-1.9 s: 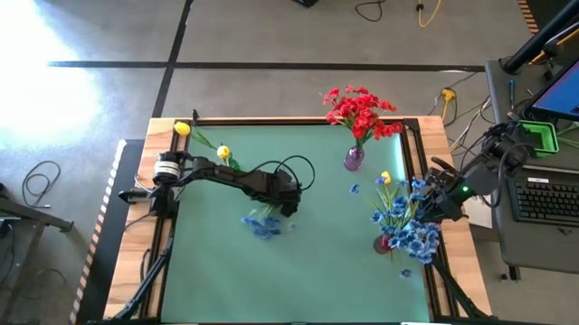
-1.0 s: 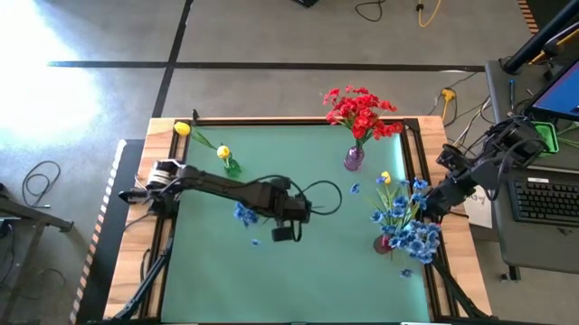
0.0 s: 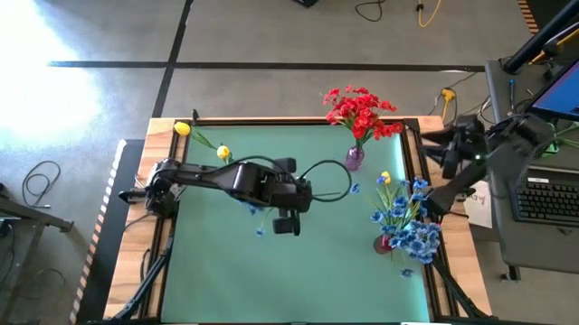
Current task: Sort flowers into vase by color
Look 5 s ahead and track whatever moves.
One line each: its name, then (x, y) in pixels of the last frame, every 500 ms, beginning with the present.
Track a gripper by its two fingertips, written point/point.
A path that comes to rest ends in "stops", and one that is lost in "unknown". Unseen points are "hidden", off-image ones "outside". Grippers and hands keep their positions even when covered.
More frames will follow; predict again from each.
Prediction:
blue flower bunch: (269, 200) (291, 192) (303, 182) (306, 181) (307, 178) (308, 177) (301, 172) (294, 167) (274, 169) (267, 175) (266, 177)
robot's left gripper: (298, 195)/(298, 195) (320, 192)/(320, 192) (330, 179)/(330, 179) (331, 180)/(331, 180) (334, 178)/(334, 178) (334, 178)/(334, 178) (325, 151)/(327, 168) (315, 161)/(317, 182) (302, 213)/(306, 233) (327, 249)/(328, 269) (314, 189)/(321, 209)
robot's right gripper: (406, 157)/(411, 146) (386, 189)/(386, 171) (369, 200)/(370, 180) (370, 193)/(372, 174) (370, 188)/(371, 178) (370, 184)/(370, 183) (371, 176)/(371, 176) (356, 184)/(356, 184) (346, 186)/(346, 186) (360, 192)/(360, 191) (360, 196)/(360, 196)

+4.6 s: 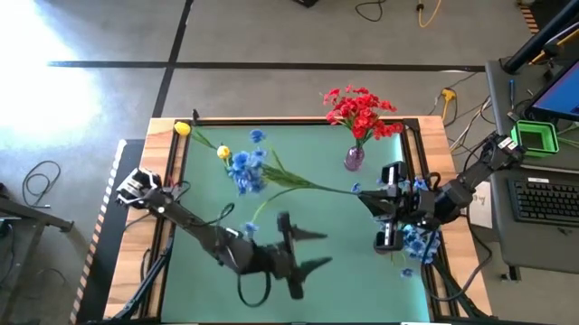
blue flower bunch: (266, 176) (266, 178) (265, 179) (265, 181) (280, 185) (287, 188) (292, 192) (293, 192) (297, 193) (327, 175) (370, 146)
robot's left gripper: (328, 237)/(331, 258) (318, 182)/(323, 202) (322, 182)/(324, 200) (324, 185)/(324, 186) (333, 187)/(333, 187) (323, 189)/(323, 189) (325, 197)/(325, 197) (328, 199)/(328, 199) (329, 198)/(329, 199) (326, 195)/(328, 209) (320, 196)/(323, 214)
robot's right gripper: (361, 193)/(361, 193) (360, 197)/(360, 196) (358, 196)/(358, 196) (358, 195)/(358, 194) (353, 190)/(358, 177) (345, 208)/(351, 186) (321, 218)/(326, 193) (309, 210)/(312, 188) (309, 201)/(310, 196) (314, 195)/(315, 193) (357, 161)/(358, 159)

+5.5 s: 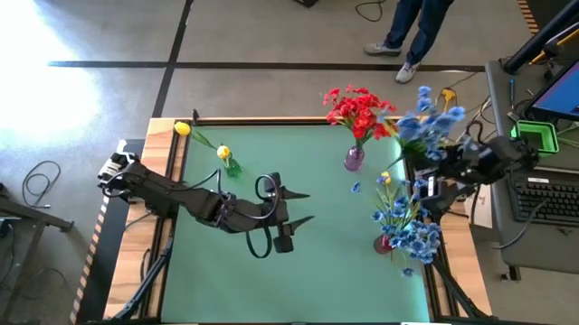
blue flower bunch: (423, 132) (451, 121) (443, 133) (435, 145) (423, 152) (411, 159) (411, 157) (425, 149) (450, 142) (484, 133) (453, 149)
robot's left gripper: (310, 197)/(313, 214) (304, 197)/(308, 214) (304, 197)/(308, 214) (304, 197)/(308, 214) (304, 197)/(308, 214) (304, 197)/(308, 214) (304, 197)/(308, 214) (325, 219)/(327, 236) (342, 227)/(344, 243) (342, 224)/(345, 240) (341, 221)/(345, 238)
robot's right gripper: (400, 149)/(400, 147) (415, 148)/(415, 146) (426, 156)/(425, 155) (411, 170)/(411, 169) (400, 176)/(400, 175) (391, 182)/(391, 181) (390, 187)/(390, 186) (407, 172)/(406, 171) (426, 167)/(425, 166) (438, 168)/(438, 168) (413, 187)/(413, 187)

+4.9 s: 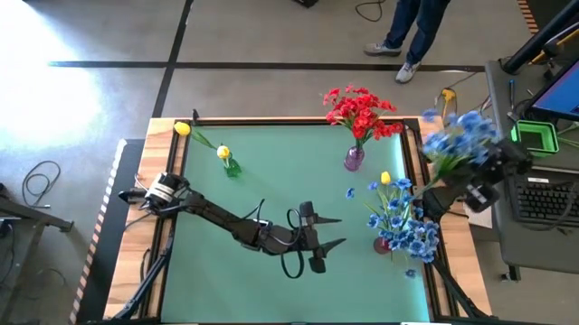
blue flower bunch: (457, 146) (439, 162) (439, 157) (441, 154) (432, 158) (415, 165) (398, 172) (390, 175) (388, 174) (406, 153) (440, 129)
robot's left gripper: (342, 222)/(345, 238) (343, 219)/(347, 236) (367, 211)/(369, 232) (394, 192)/(395, 213) (395, 184)/(397, 204) (395, 192)/(395, 197) (394, 197)/(394, 197) (393, 201)/(393, 201) (392, 199)/(392, 199) (376, 196)/(376, 206) (350, 199)/(350, 212)
robot's right gripper: (419, 181)/(419, 181) (406, 200)/(405, 199) (405, 195)/(404, 195) (402, 192)/(402, 192) (393, 188)/(393, 187) (374, 194)/(373, 193) (378, 189)/(377, 187) (376, 202)/(371, 188) (374, 195)/(372, 192) (390, 183)/(389, 182) (406, 155)/(406, 154)

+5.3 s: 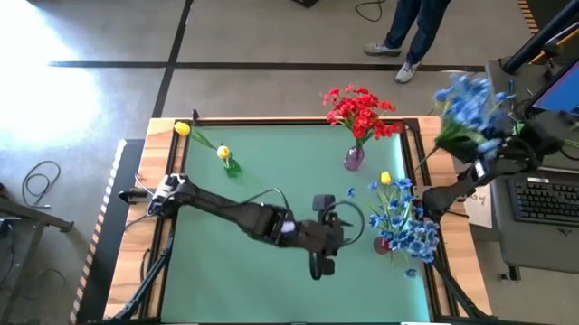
blue flower bunch: (467, 116) (468, 120) (470, 125) stops
robot's left gripper: (351, 224)/(351, 236) (347, 230)/(349, 242) (357, 236)/(361, 253) (370, 234)/(378, 259) (375, 234)/(385, 258) (375, 232)/(384, 255) (376, 233)/(384, 257) (379, 230)/(385, 254) (381, 231)/(386, 255) stops
robot's right gripper: (415, 153)/(415, 152) (423, 161)/(423, 160) (422, 168)/(422, 167) stops

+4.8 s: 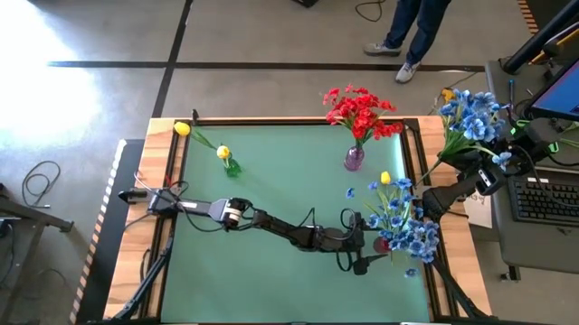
blue flower bunch: (470, 125) (470, 125) (470, 125) (470, 125) (490, 125) (454, 162) (432, 186) (411, 217) (403, 222) (405, 215) (408, 211)
robot's right gripper: (421, 167)/(420, 166) (421, 167)/(420, 166) (421, 168)/(420, 167) (421, 168)/(420, 167) (430, 166)/(429, 165) (405, 200)/(405, 199) (395, 221)/(395, 220) (393, 235)/(392, 234) (391, 237)/(390, 236) (396, 230)/(396, 229) (395, 231)/(395, 230)

